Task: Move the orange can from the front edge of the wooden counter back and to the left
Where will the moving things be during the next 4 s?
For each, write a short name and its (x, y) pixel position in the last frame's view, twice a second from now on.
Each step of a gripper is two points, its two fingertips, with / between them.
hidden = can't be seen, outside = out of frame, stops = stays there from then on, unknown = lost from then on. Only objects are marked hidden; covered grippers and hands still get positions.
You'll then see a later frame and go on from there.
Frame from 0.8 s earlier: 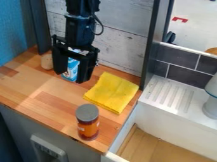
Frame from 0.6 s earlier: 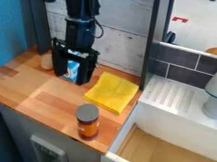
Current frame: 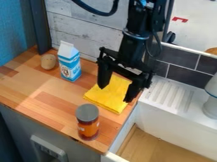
orange can: (88, 122) (88, 122) (86, 121) (69, 114) (53, 105) (54, 100) (54, 98) stops
black robot gripper: (103, 87)/(127, 101) (109, 118)/(136, 134) (99, 122)/(123, 139) (68, 121)/(91, 135) (37, 115)/(59, 125) (27, 102)/(48, 111) (17, 92)/(39, 99) (32, 78)/(54, 87) (42, 69)/(63, 80)

